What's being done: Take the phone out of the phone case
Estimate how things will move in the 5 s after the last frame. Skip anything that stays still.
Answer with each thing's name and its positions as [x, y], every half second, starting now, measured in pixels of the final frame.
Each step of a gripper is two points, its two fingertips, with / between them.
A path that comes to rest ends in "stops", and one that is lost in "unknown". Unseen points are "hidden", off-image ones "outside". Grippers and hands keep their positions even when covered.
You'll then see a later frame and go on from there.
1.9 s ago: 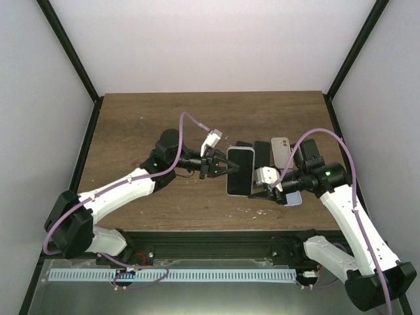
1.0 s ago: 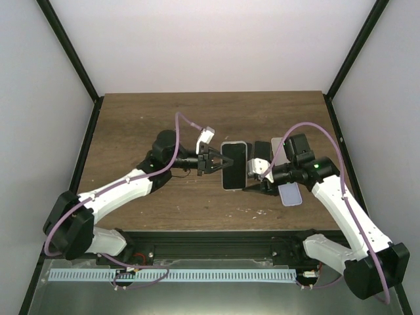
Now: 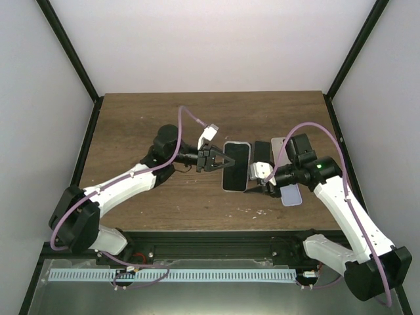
black-screen smartphone: [236, 167] [234, 164] [233, 161] [234, 161] [238, 162] [239, 162] [240, 174] [249, 179] [253, 181] [253, 187] [253, 188]
clear phone case with white ring: [236, 167] [234, 164] [233, 161] [234, 161] [238, 162] [239, 162] [240, 174] [250, 179] [254, 181] [254, 188] [254, 188]
robot's left gripper: [235, 163]/[235, 164] [233, 161]/[233, 162] [232, 158]/[232, 159] [233, 159]/[233, 160] [238, 162]/[237, 163] [239, 155]/[240, 157] [211, 156]/[222, 158] [233, 185]/[244, 192] [244, 192]/[254, 199] [252, 198]/[260, 205] [249, 203]/[257, 209]
robot's right gripper: [244, 190]/[243, 180] [241, 184]/[240, 176] [240, 181]/[240, 172] [241, 170]/[242, 160] [243, 167]/[242, 155] [241, 165]/[241, 164] [244, 177]/[245, 176] [253, 180]/[254, 181] [257, 186]/[258, 187] [258, 197]/[259, 198] [256, 194]/[257, 194]

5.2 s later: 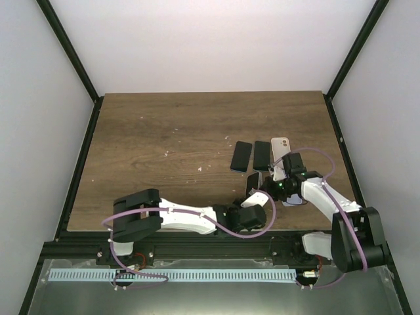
black-screen smartphone: [253, 187] [252, 185] [251, 184] [247, 182] [242, 180] [219, 165] [217, 157] stops
clear phone case with white ring: [253, 188] [253, 186] [252, 184] [252, 184] [252, 185] [258, 169] [269, 157] [279, 152] [273, 154] [260, 178] [253, 191]
robot's left gripper: [250, 202]/[257, 208] [250, 199]/[256, 204] [246, 193]/[254, 199] [247, 193]/[248, 194] [236, 190]/[237, 191] [215, 176]/[217, 177] [215, 162]/[216, 163] [221, 160]/[223, 163] [215, 160]/[224, 170] [204, 170]/[217, 178] [202, 171]/[215, 179]
robot's right gripper: [256, 193]/[257, 194] [256, 190]/[257, 190] [254, 188]/[255, 188] [253, 189]/[254, 189] [253, 188]/[254, 189] [261, 173]/[262, 173] [280, 156]/[281, 156] [282, 157]/[283, 157] [276, 155]/[277, 155] [265, 182]/[265, 182] [256, 195]/[257, 195]

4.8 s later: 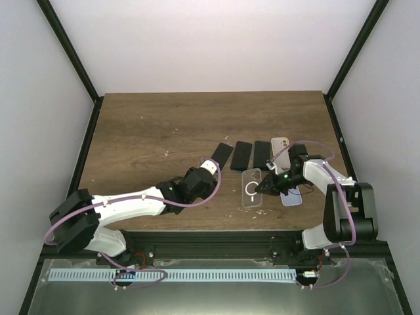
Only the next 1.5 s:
robot's left gripper: [202, 171]/[215, 179] [201, 172]/[214, 180] [195, 169]/[212, 179] [161, 137]/[185, 141]
robot's right gripper: [256, 191]/[257, 191] [256, 197]/[261, 199] [262, 173]/[279, 181] [273, 140]/[295, 138]

